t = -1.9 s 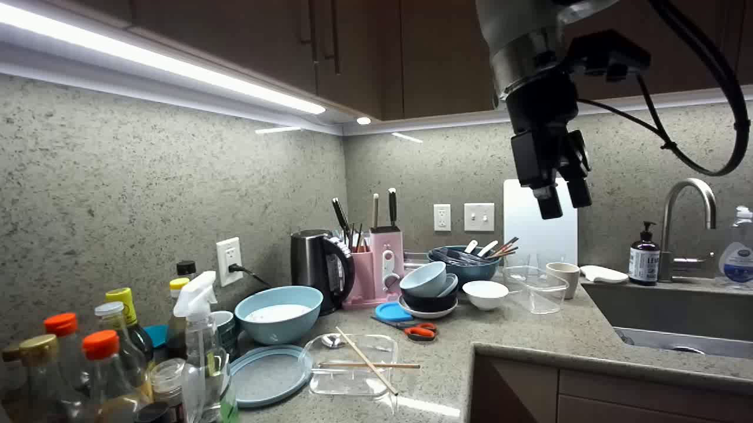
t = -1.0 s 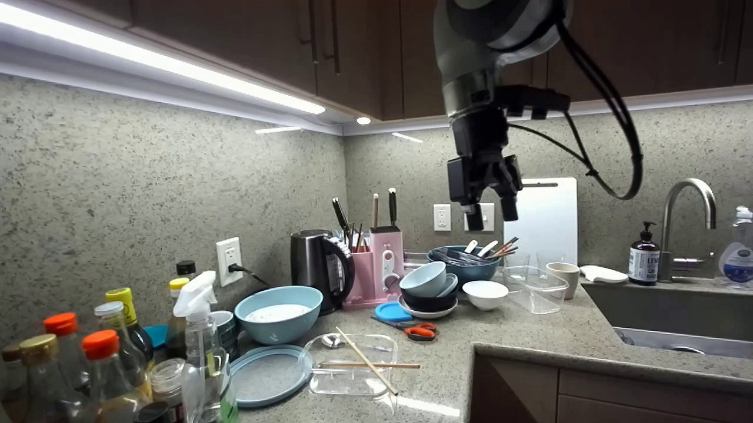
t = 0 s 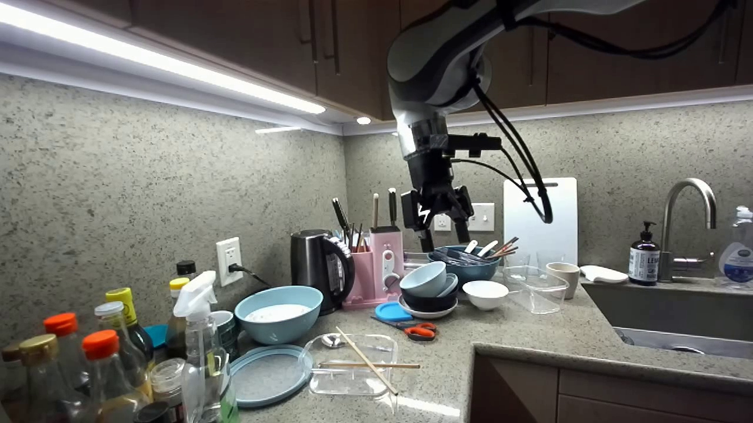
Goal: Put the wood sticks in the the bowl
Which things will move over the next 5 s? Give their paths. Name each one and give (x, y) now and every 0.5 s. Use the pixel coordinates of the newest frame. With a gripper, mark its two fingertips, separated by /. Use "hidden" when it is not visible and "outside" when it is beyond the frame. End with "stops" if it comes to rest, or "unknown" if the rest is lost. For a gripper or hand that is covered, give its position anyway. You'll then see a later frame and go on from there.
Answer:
wooden chopstick: (366, 360) (366, 360) (366, 360) (366, 360) (366, 360) (364, 361) (358, 364) (360, 357) (366, 350) (390, 345) (414, 341)
gripper: (464, 243)/(431, 252) (435, 293)/(395, 301) (391, 315)/(346, 319) (392, 330)/(347, 335) (392, 350)/(348, 357) (371, 359)/(337, 364) (356, 365)/(343, 367) (344, 367)/(340, 368) (378, 350)/(374, 351) (419, 312)/(415, 313) (431, 334)/(428, 336)

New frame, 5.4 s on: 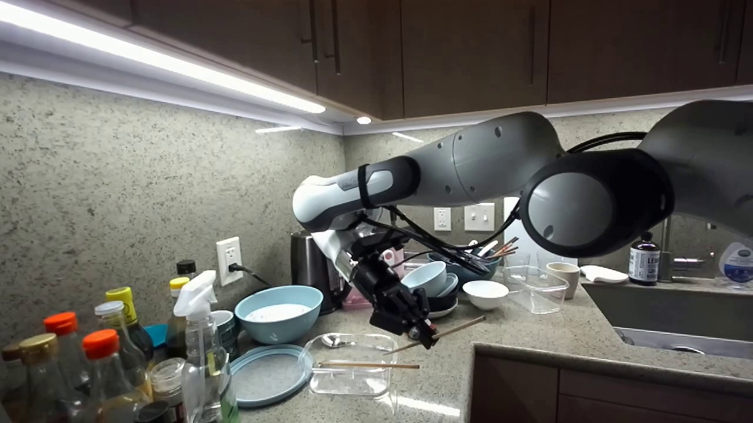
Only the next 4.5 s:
wooden chopstick: (433, 337) (402, 352) (388, 354) (404, 357) (426, 361) (399, 381) (373, 402) (355, 416) hidden hidden
gripper: (436, 343)/(433, 345) (405, 356)/(402, 358) (386, 356)/(383, 357) (418, 358)/(415, 360) (424, 365)/(422, 367) (393, 370)/(391, 372) (388, 365)/(378, 373) (388, 356)/(362, 375) (354, 355)/(316, 372) (293, 335)/(245, 339)

